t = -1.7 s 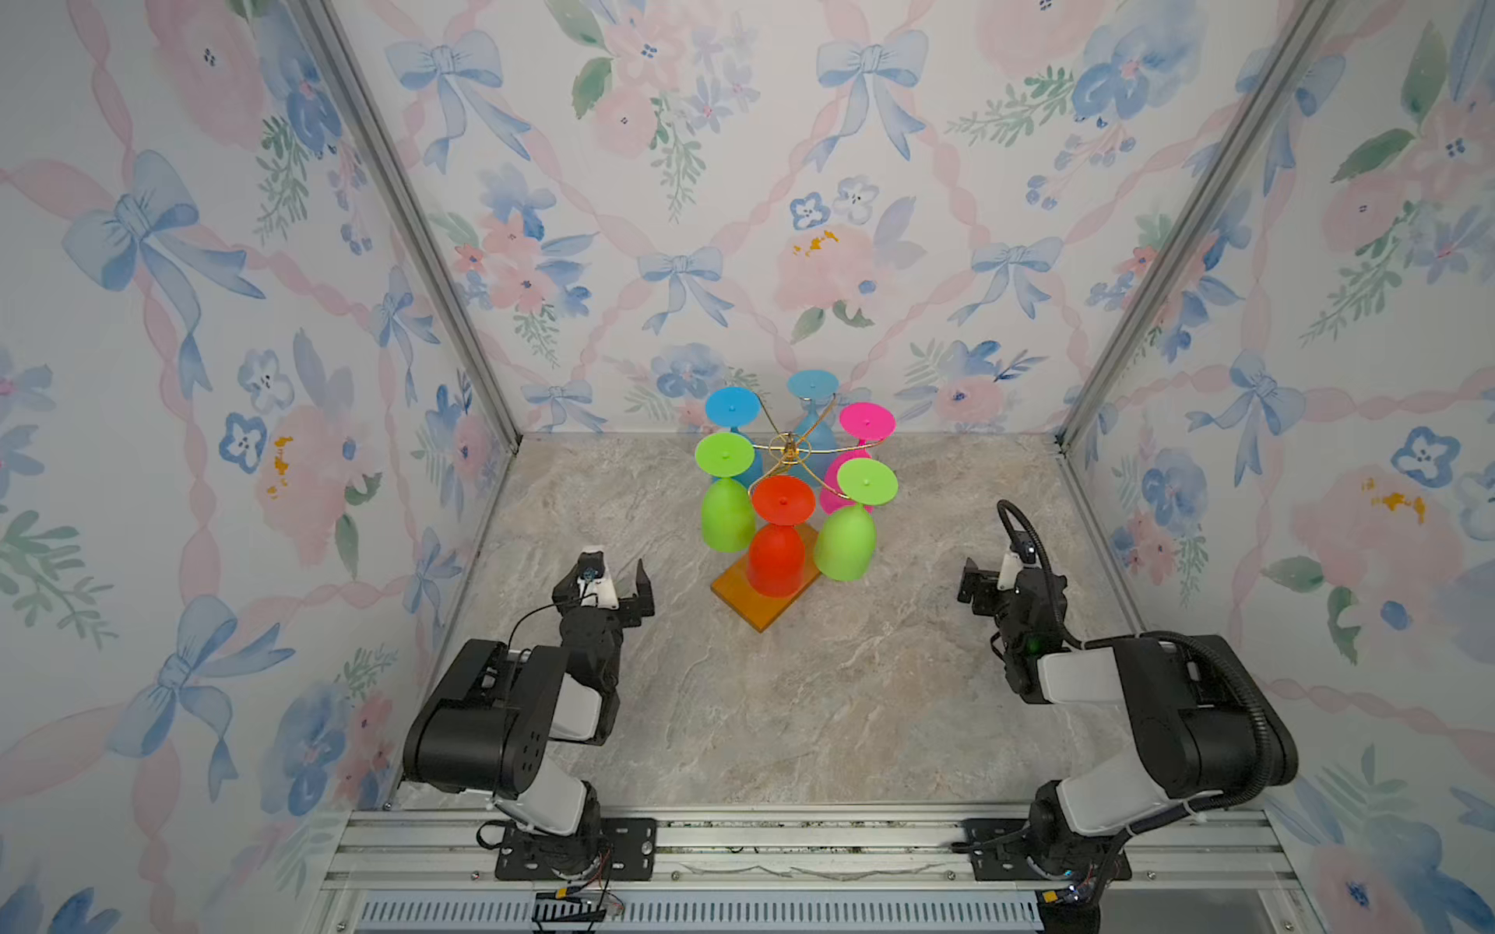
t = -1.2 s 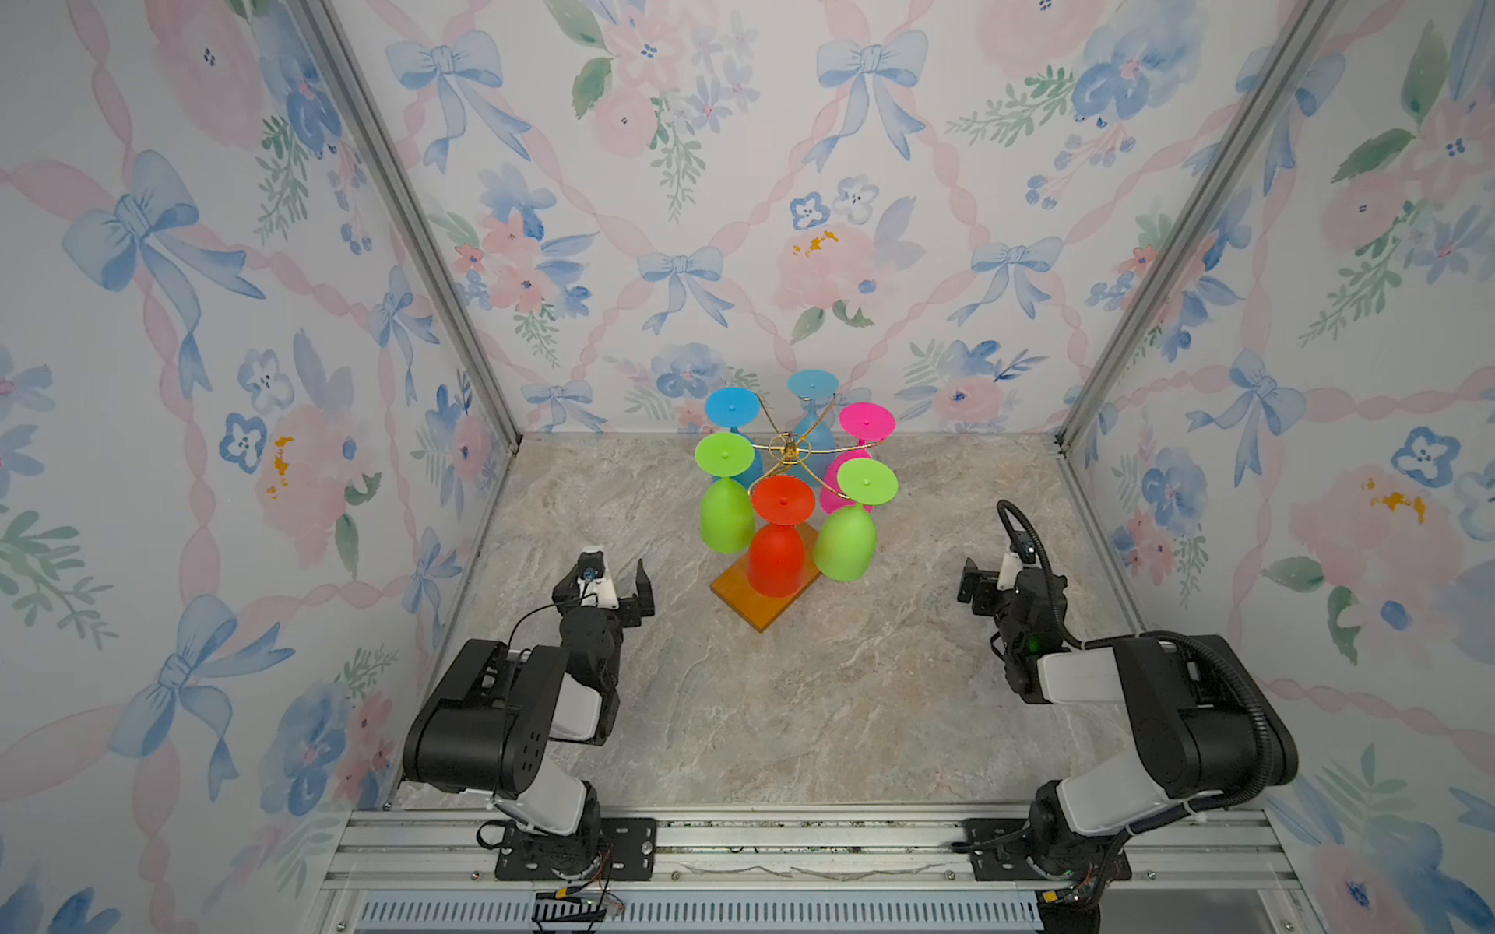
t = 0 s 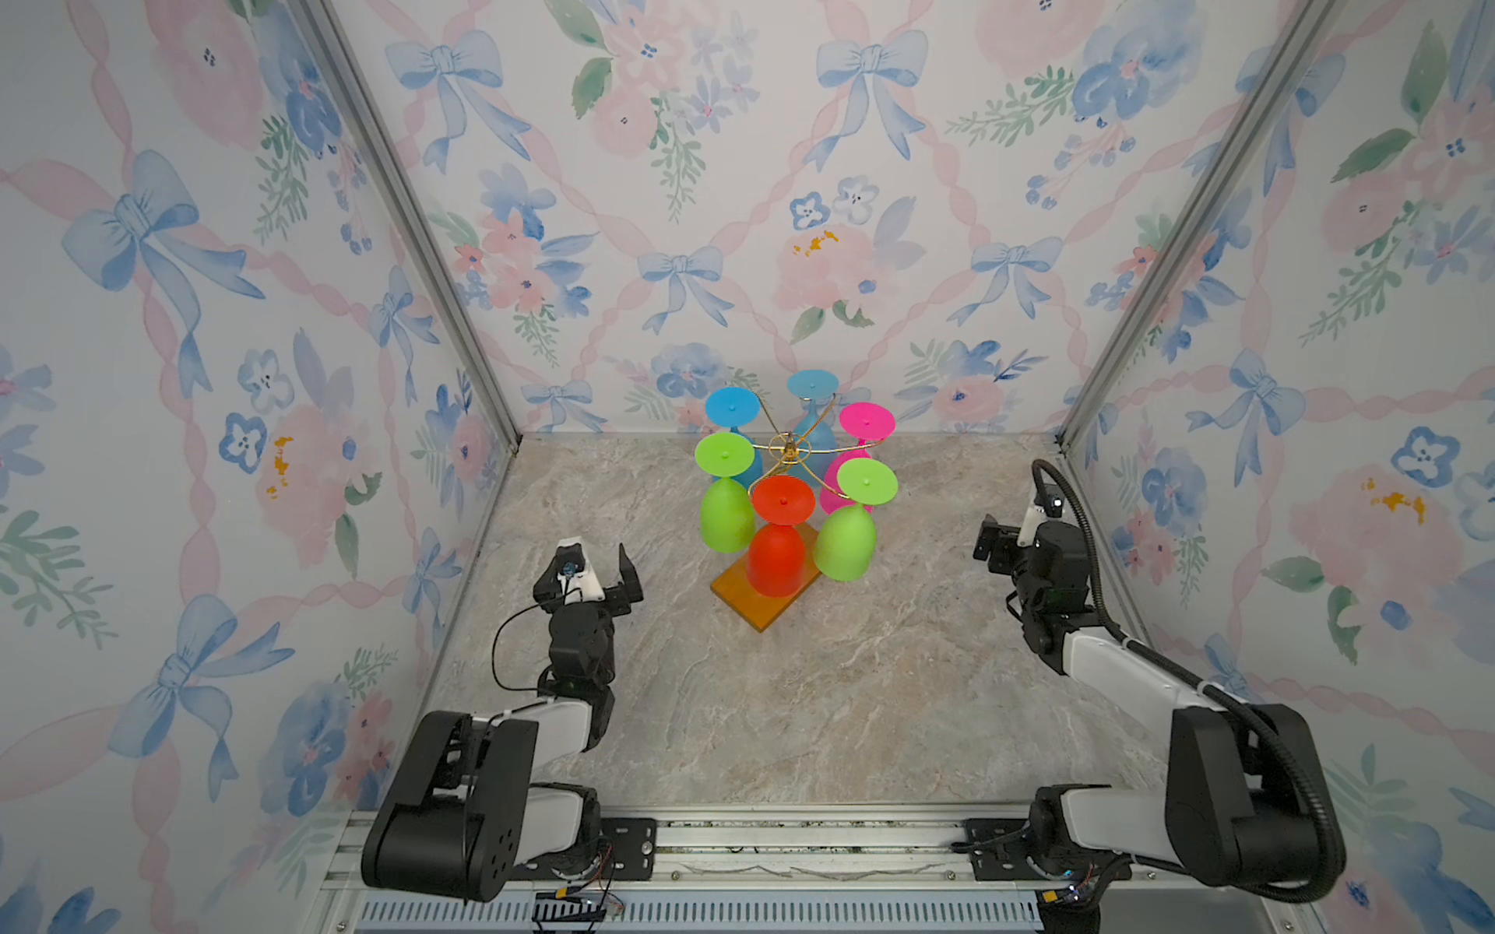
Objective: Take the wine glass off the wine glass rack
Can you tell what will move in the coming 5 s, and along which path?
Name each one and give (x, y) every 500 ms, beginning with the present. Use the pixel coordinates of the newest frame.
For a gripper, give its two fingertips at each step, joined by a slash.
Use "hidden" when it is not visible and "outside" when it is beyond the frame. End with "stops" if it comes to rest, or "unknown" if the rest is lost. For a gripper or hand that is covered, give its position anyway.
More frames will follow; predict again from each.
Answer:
robot's left gripper: (559, 559)/(622, 548) (561, 516)/(627, 502) (599, 507)/(666, 513) stops
robot's right gripper: (987, 518)/(1048, 527) (994, 488)/(1055, 504) (939, 497)/(969, 509) (901, 488)/(912, 500) (891, 477)/(898, 489) (883, 476)/(886, 484) (884, 474)/(884, 476) (880, 480)/(880, 481) (876, 480)/(876, 481) (865, 479)/(866, 480) (855, 470)/(856, 471)

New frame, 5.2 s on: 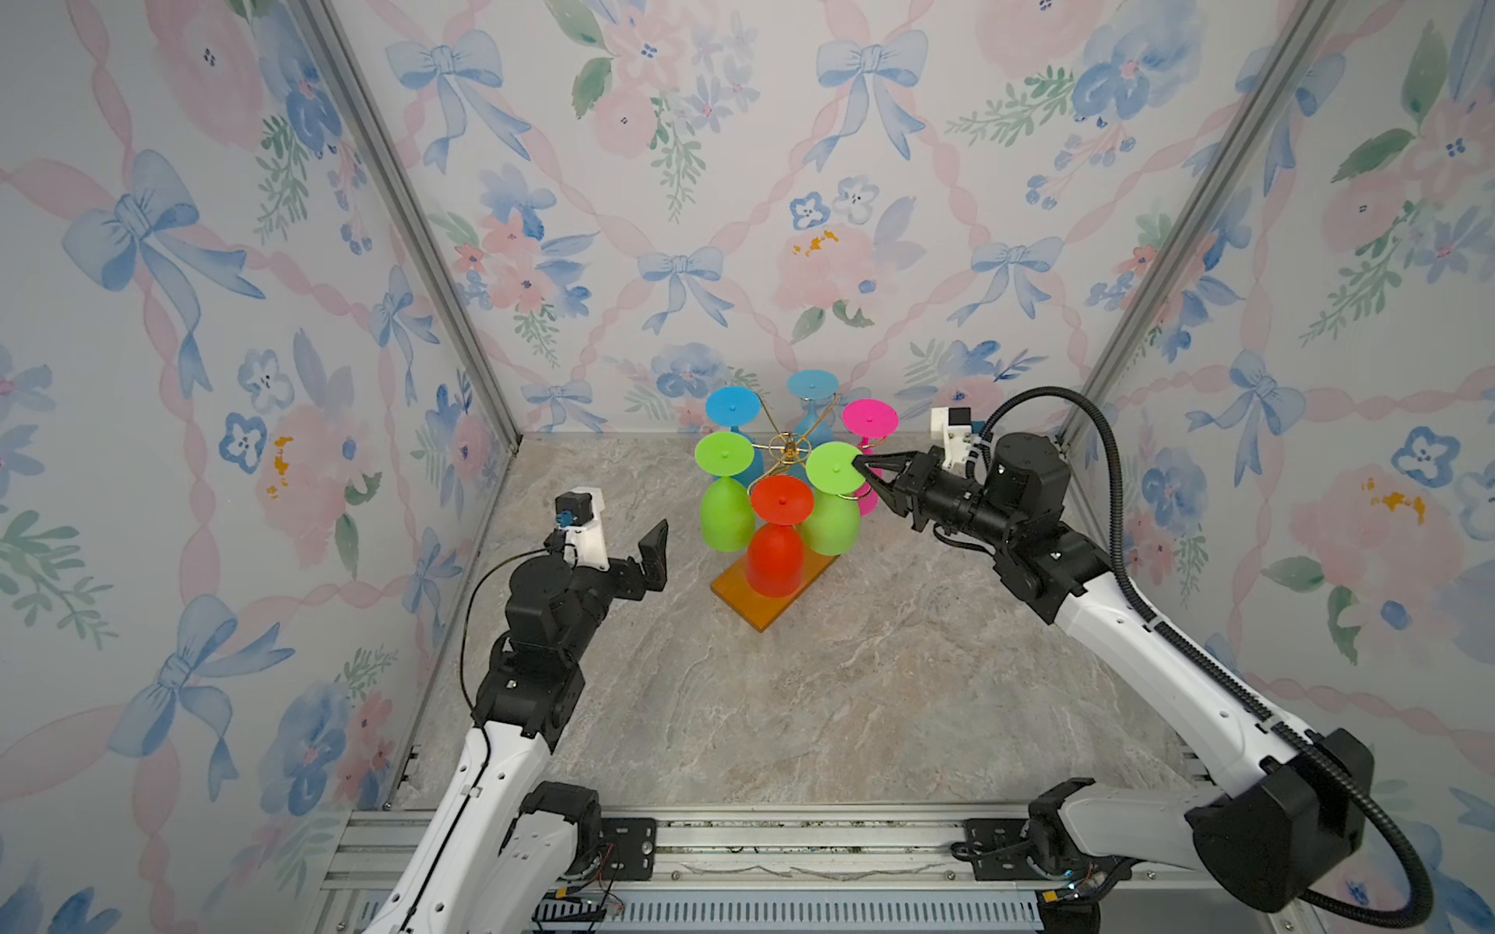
green wine glass: (832, 500) (839, 488) (856, 486) (880, 491) (910, 502) (931, 520) (946, 536) (942, 556) (939, 572) stops
robot's left gripper: (599, 518)/(664, 524) (598, 518)/(663, 524) (598, 518)/(663, 524) (598, 518)/(663, 524) (594, 517)/(660, 523) (622, 483)/(683, 501) (710, 512)/(745, 541) (820, 562)/(839, 590) (890, 592)/(912, 616) (906, 594)/(920, 611) (920, 605)/(924, 610)
robot's right gripper: (855, 461)/(855, 462) (861, 450)/(861, 451) (880, 448)/(880, 449) (912, 453)/(912, 454) (942, 467)/(943, 469) (960, 500)/(961, 501) (967, 520)/(968, 521) (961, 548)/(961, 547) (956, 574)/(957, 573) (946, 587)/(946, 586) (951, 588)/(952, 586)

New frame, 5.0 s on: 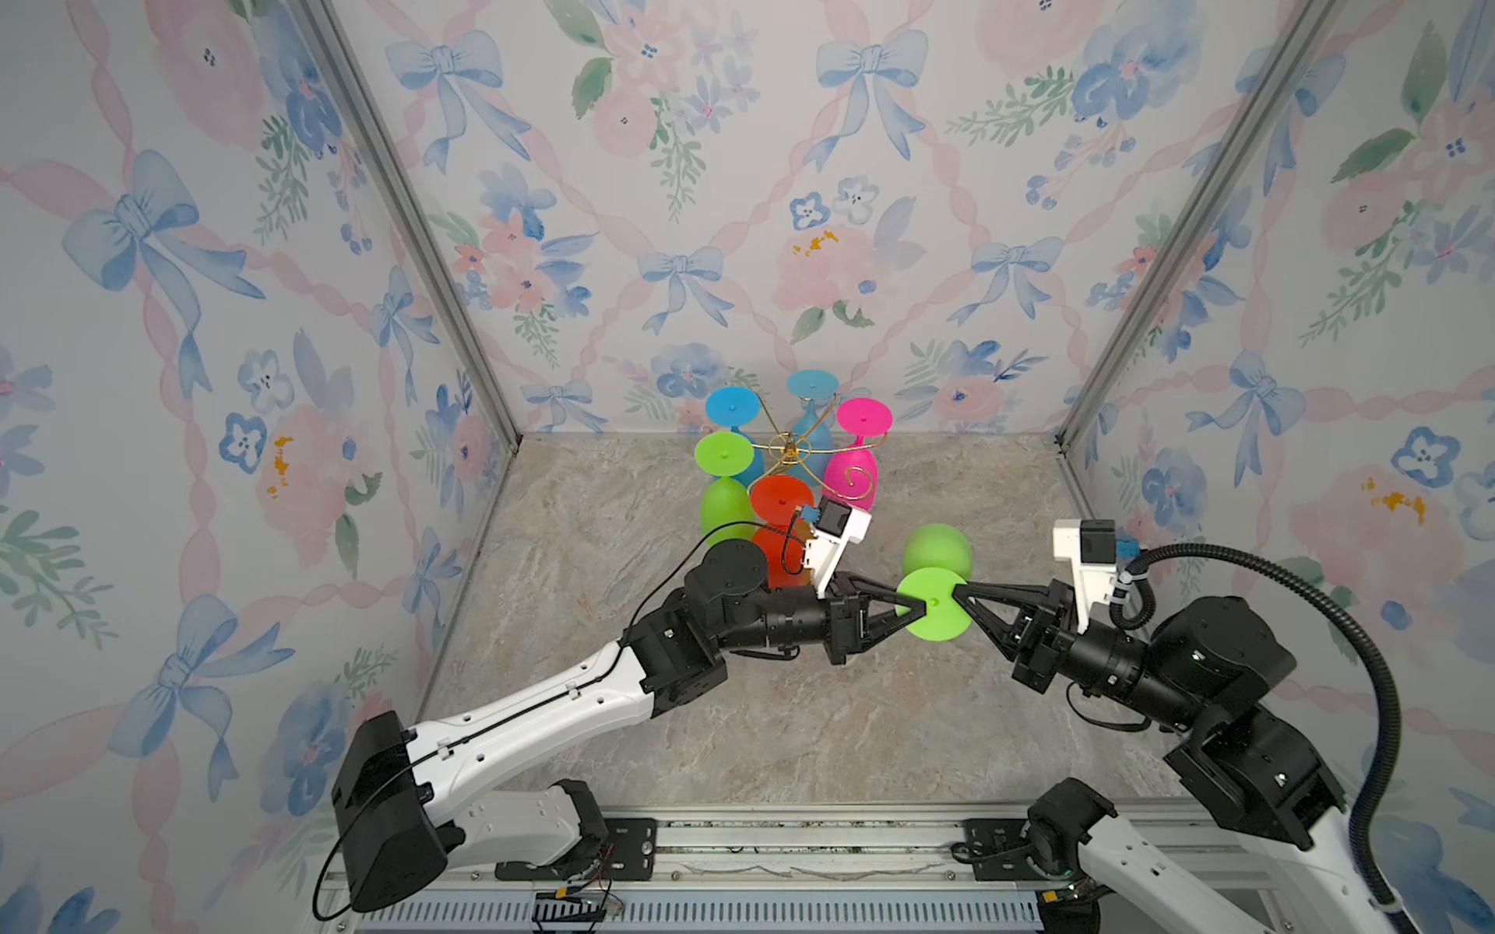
green wine glass: (937, 584) (932, 588) (928, 612) (920, 663) (879, 644) (868, 642) (858, 640) (851, 641) stops
robot's left gripper: (920, 605)/(924, 610) (927, 610)/(928, 612) (922, 640)/(924, 642) (899, 735)/(899, 739) (866, 729)/(866, 733) (850, 705)/(849, 708) (822, 694)/(821, 696) (800, 687)/(798, 689) (793, 682)/(792, 684) stops
robot's right gripper: (951, 588)/(952, 587) (950, 592)/(960, 579) (993, 569)/(1032, 558) (956, 561)/(1005, 568) (936, 574)/(972, 581) (932, 584)/(967, 591) (916, 581)/(946, 588) (900, 585)/(923, 589) (882, 600)/(900, 600) (877, 607)/(889, 605) (879, 608)/(882, 608)

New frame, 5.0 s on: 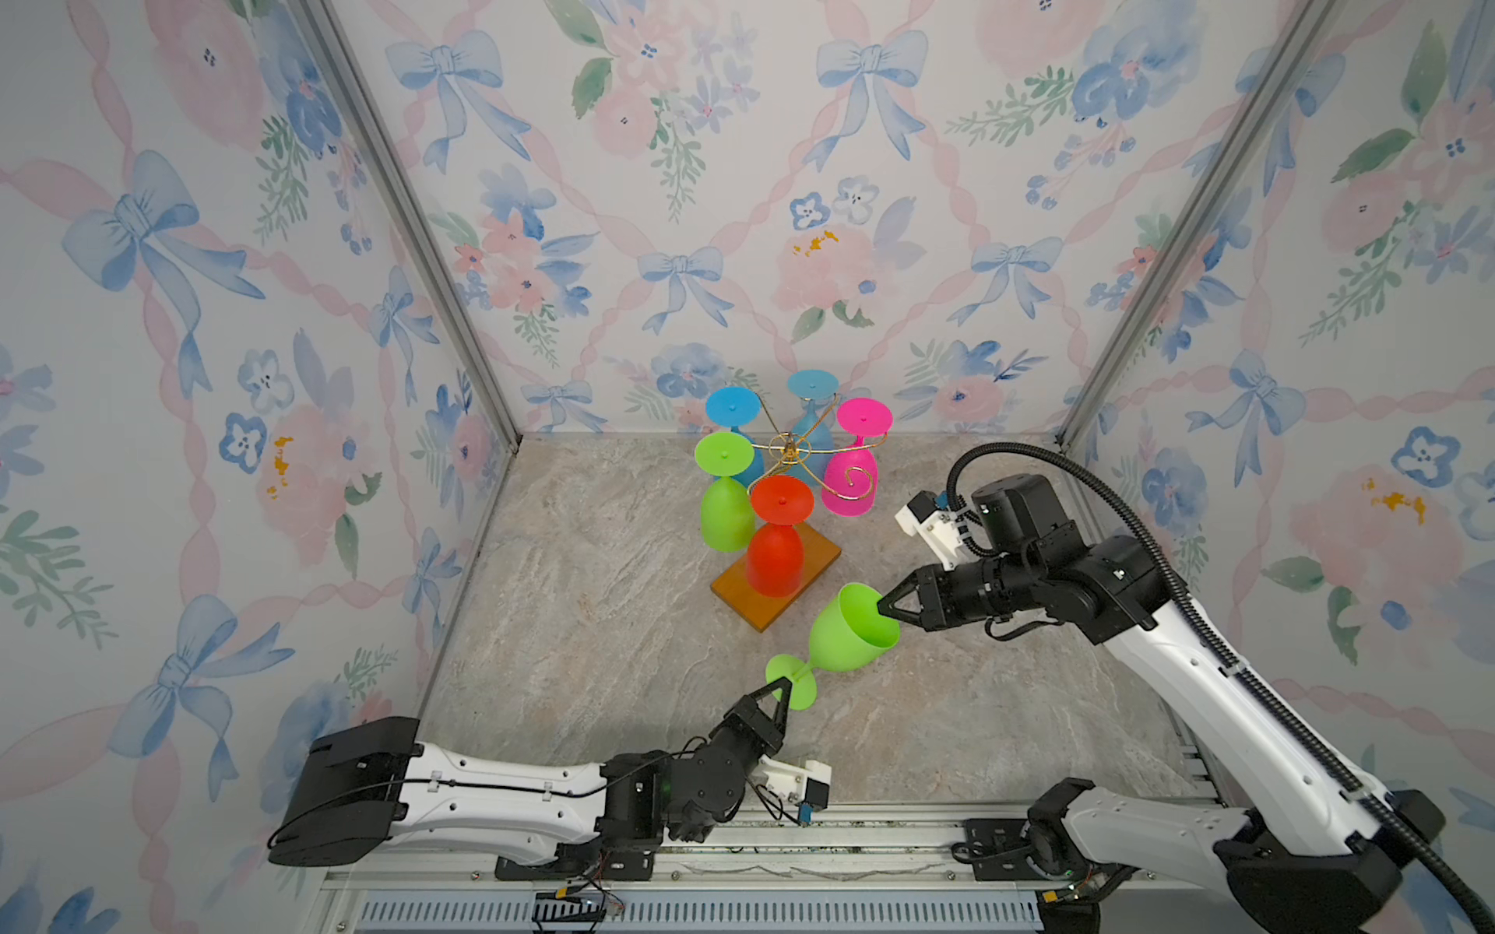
green wine glass: (841, 642) (846, 628) (924, 597) (965, 561) (948, 517) (931, 472) (924, 469) stops
robot's left gripper: (789, 681)/(787, 682) (793, 674)/(781, 687) (781, 628)/(804, 678) (680, 594)/(750, 633) (638, 584)/(707, 603) (601, 572)/(669, 576) (588, 565)/(654, 563) (594, 560)/(660, 561) stops
robot's right gripper: (879, 608)/(882, 608) (888, 601)/(890, 600) (980, 577)/(982, 577) (1016, 537)/(1018, 537) (989, 483)/(990, 483) (964, 453)/(966, 453) (956, 449)/(957, 449) (949, 450)/(953, 451) (939, 447)/(954, 450) (937, 431)/(974, 438) (910, 390)/(936, 410)

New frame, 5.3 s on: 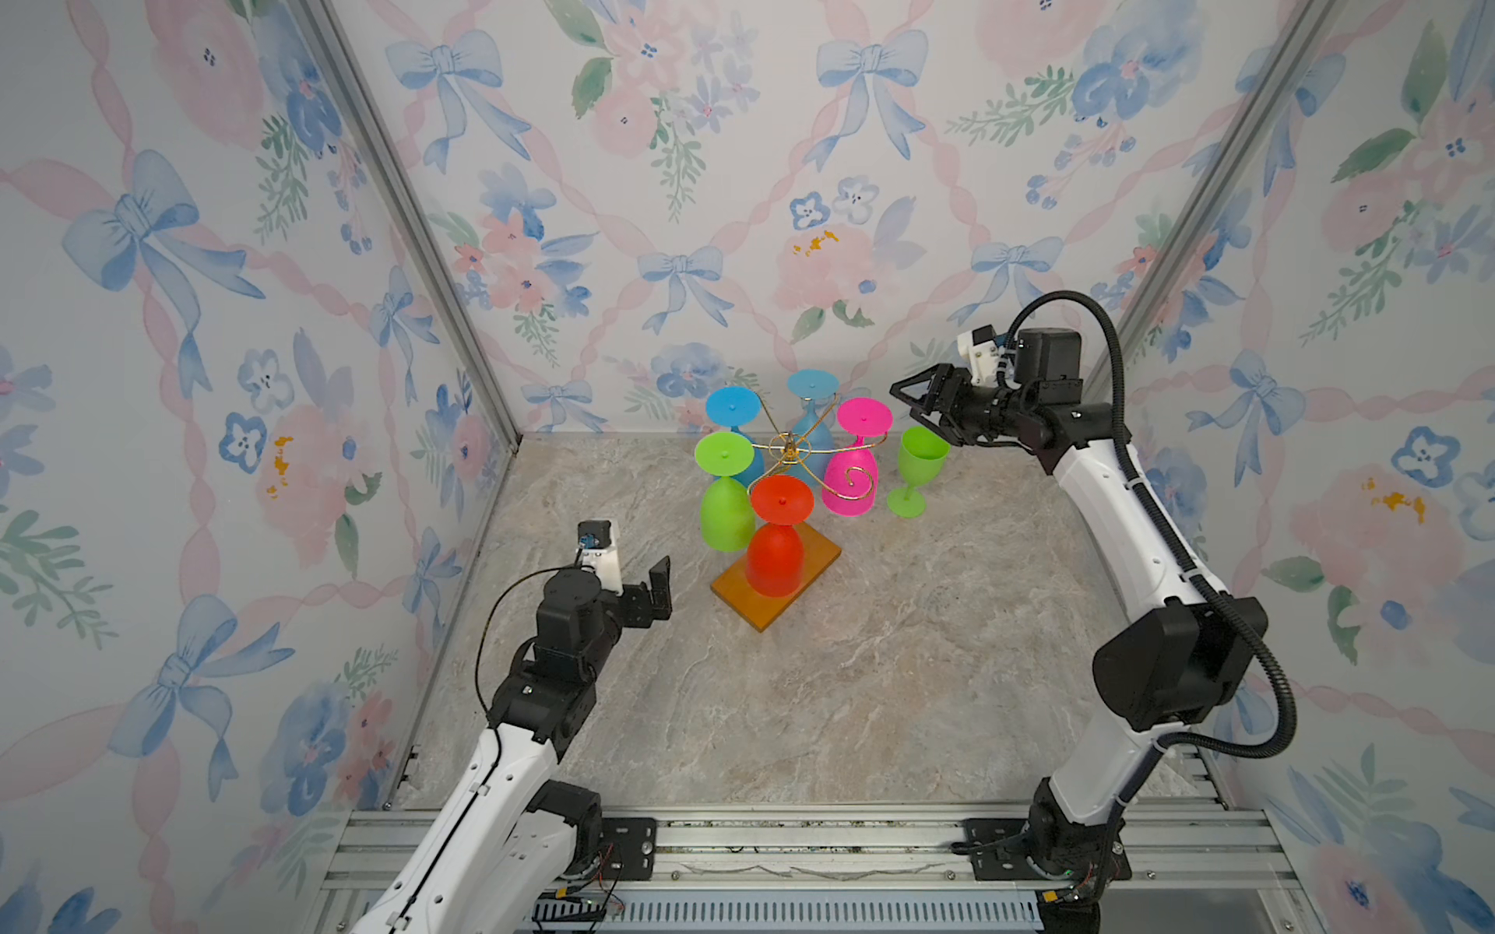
robot's right gripper: (892, 389)/(910, 411) (879, 395)/(891, 413) (877, 404)/(882, 412) (884, 403)/(885, 405) (887, 403)/(890, 408) (885, 404)/(898, 419) (873, 414)/(886, 427) (877, 417)/(883, 422) (883, 409)/(885, 411) stops

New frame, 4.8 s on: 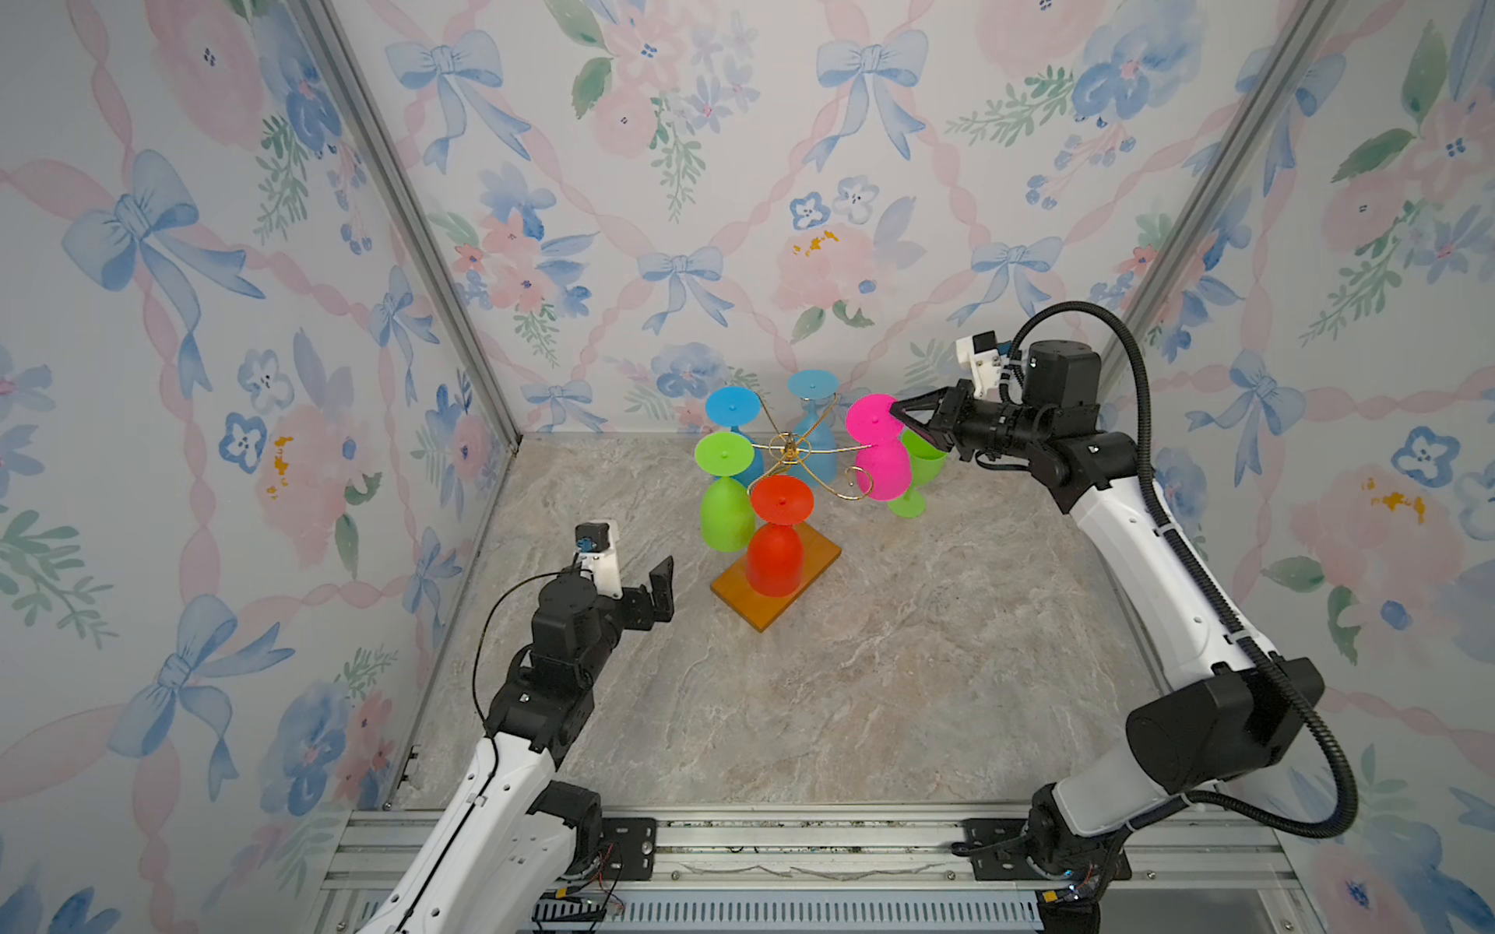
pink wine glass: (881, 448) (864, 458) (846, 454) (839, 433) (856, 420) (896, 422) (934, 431) (928, 469) (927, 493) stops
robot's left gripper: (606, 558)/(670, 561) (606, 558)/(670, 561) (606, 558)/(670, 561) (606, 559)/(670, 562) (605, 559)/(669, 562) (604, 553)/(668, 553) (657, 485)/(711, 495) (797, 500)/(829, 526) (875, 512)/(895, 533) (893, 519)/(906, 533) (902, 526)/(908, 532)
robot's right gripper: (894, 408)/(894, 409) (876, 417)/(876, 418) (855, 415)/(855, 416) (850, 393)/(850, 394) (871, 379)/(871, 380) (912, 381)/(913, 383) (953, 402)/(954, 402) (946, 457)/(947, 457) (950, 491)/(951, 490) stops

